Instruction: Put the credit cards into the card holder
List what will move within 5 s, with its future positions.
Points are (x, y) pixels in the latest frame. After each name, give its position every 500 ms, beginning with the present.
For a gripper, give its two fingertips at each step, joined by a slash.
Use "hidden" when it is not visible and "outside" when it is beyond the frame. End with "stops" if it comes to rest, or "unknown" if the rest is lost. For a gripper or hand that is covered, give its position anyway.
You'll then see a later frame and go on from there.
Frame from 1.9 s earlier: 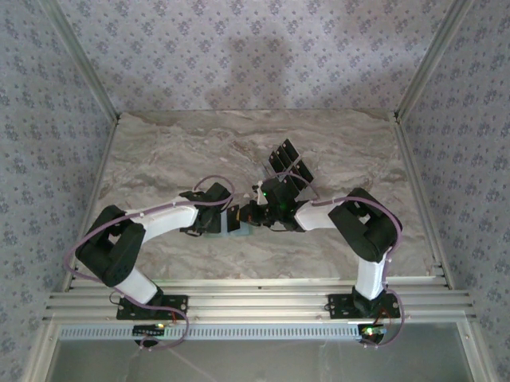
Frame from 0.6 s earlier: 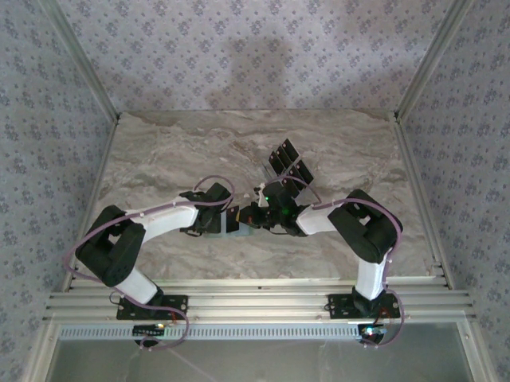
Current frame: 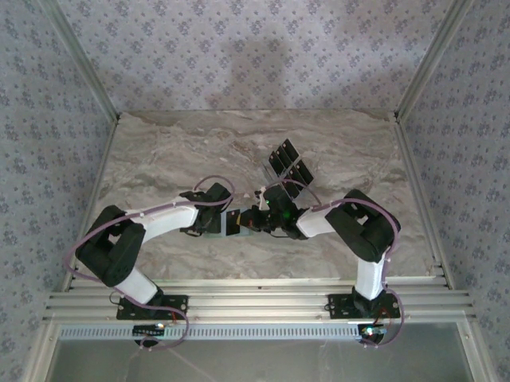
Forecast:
black credit card: (233, 223) (232, 222) (232, 222) (231, 221) (230, 221) (229, 221) (232, 222) (234, 223) (229, 224) (225, 225) (221, 226)
robot's left gripper: (189, 225)/(210, 225) (189, 225)/(210, 225) (189, 225)/(210, 225) (189, 225)/(210, 225) (189, 225)/(210, 226) (187, 225)/(209, 225) (178, 222)/(200, 219) (178, 230)/(200, 226) stops
robot's right gripper: (238, 222)/(238, 222) (238, 222)/(238, 222) (238, 221)/(238, 221) (236, 221)/(237, 221) (234, 221)/(235, 221) (229, 218)/(234, 221) (231, 219)/(242, 222) (233, 223)/(246, 223) (228, 222)/(242, 222) (220, 225)/(233, 224) (219, 223)/(232, 223)

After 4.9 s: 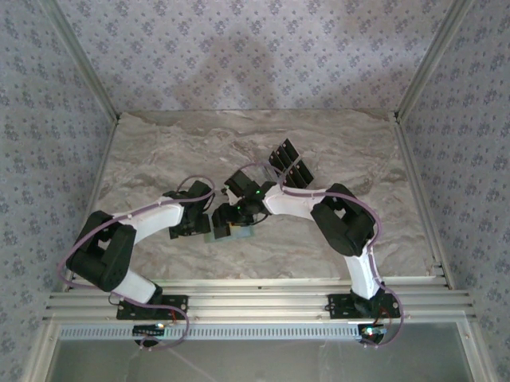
robot's right gripper: (216, 225)/(229, 225) (232, 213)/(238, 213) (231, 221)/(232, 221) (232, 224)/(232, 223) (227, 225)/(227, 225) (224, 227)/(224, 227) (225, 210)/(236, 210) (236, 223)/(248, 222) (230, 221)/(243, 219) (232, 225)/(245, 224) (227, 225)/(239, 224)

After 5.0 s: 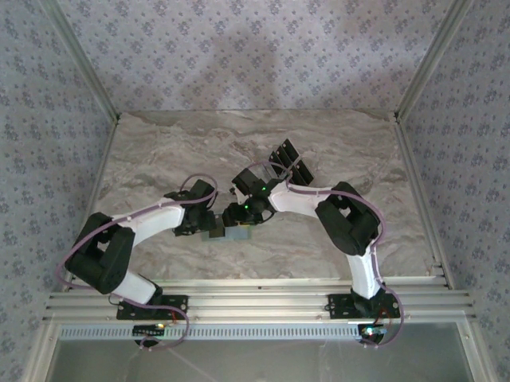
robot's left gripper: (186, 229)/(207, 225) (182, 224)/(204, 219) (193, 237)/(215, 234) (205, 234)/(227, 232) (207, 235)/(228, 234) (205, 235)/(226, 234) (204, 235)/(225, 234) (204, 235)/(225, 234) (204, 235)/(225, 234) (202, 235)/(223, 233) (187, 227)/(210, 223)
robot's right gripper: (227, 225)/(239, 224) (225, 224)/(237, 224) (224, 224)/(236, 224) (224, 224)/(236, 224) (223, 224)/(236, 224) (223, 223)/(236, 223) (228, 215)/(240, 216) (231, 221)/(244, 222) (226, 220)/(239, 221) (222, 220)/(234, 221) (211, 216)/(223, 217)

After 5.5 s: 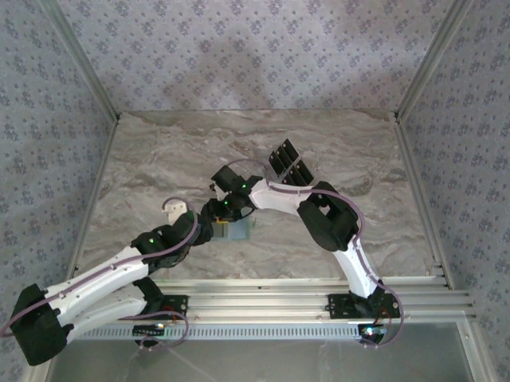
black credit card: (276, 162) hidden hidden (276, 162) (274, 164) (273, 165) (266, 163) (259, 180) (265, 202) (271, 209) (262, 209)
robot's left gripper: (180, 230)/(204, 223) (178, 230)/(206, 222) (174, 216)/(201, 206) (174, 219)/(201, 210) (175, 220)/(202, 210) (176, 219)/(203, 210) (176, 219)/(203, 210) (180, 229)/(206, 220) (196, 230)/(221, 221) (203, 232)/(228, 224) (198, 230)/(224, 220)
robot's right gripper: (205, 221)/(218, 221) (225, 186)/(238, 186) (257, 165)/(268, 162) (262, 167)/(271, 163) (264, 169)/(268, 167) (265, 169)/(267, 168) (264, 164)/(264, 164) (249, 166)/(250, 166) (268, 200)/(269, 200) (272, 203)/(272, 203) (267, 203)/(267, 203)

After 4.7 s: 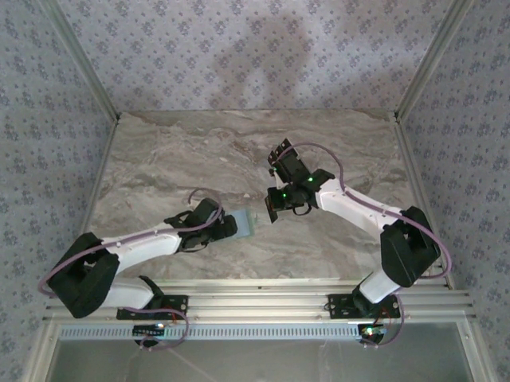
pale green card holder with clear sleeves: (229, 225) (229, 225) (229, 225) (229, 225) (228, 226) (225, 226) (224, 226) (224, 226) (223, 226) (221, 226) (218, 227)
black credit card: (271, 209) (257, 208) (246, 214) (235, 220) (233, 222) (231, 222) (231, 221) (230, 219) (230, 220) (228, 222) (226, 223)
robot's left gripper: (205, 233)/(230, 225) (189, 230)/(215, 219) (187, 233)/(213, 224) (187, 237)/(213, 227) (186, 237)/(212, 227) (180, 240)/(207, 231) stops
robot's right gripper: (272, 204)/(272, 204) (259, 205)/(259, 205) (241, 212)/(242, 212) (238, 216)/(238, 216) (236, 217)/(236, 217) (235, 218)/(235, 218) (234, 218)/(234, 218) (235, 215)/(235, 215) (234, 217)/(234, 217) (232, 217)/(232, 218) (229, 219)/(229, 219)

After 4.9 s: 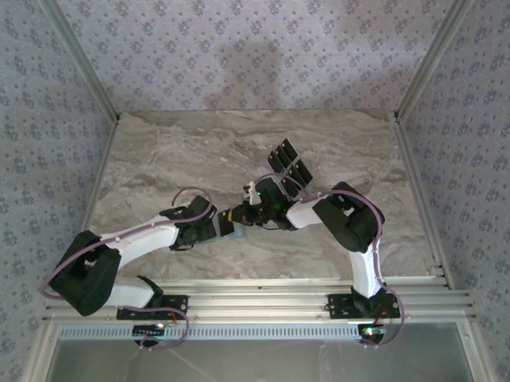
robot's left gripper: (180, 240)/(206, 231) (175, 243)/(201, 233) (176, 243)/(202, 233) (176, 243)/(202, 233) (176, 243)/(202, 233) (176, 243)/(202, 233) (176, 243)/(202, 233) (175, 243)/(201, 233) (175, 243)/(200, 233) (172, 244)/(198, 234) (171, 245)/(197, 234)

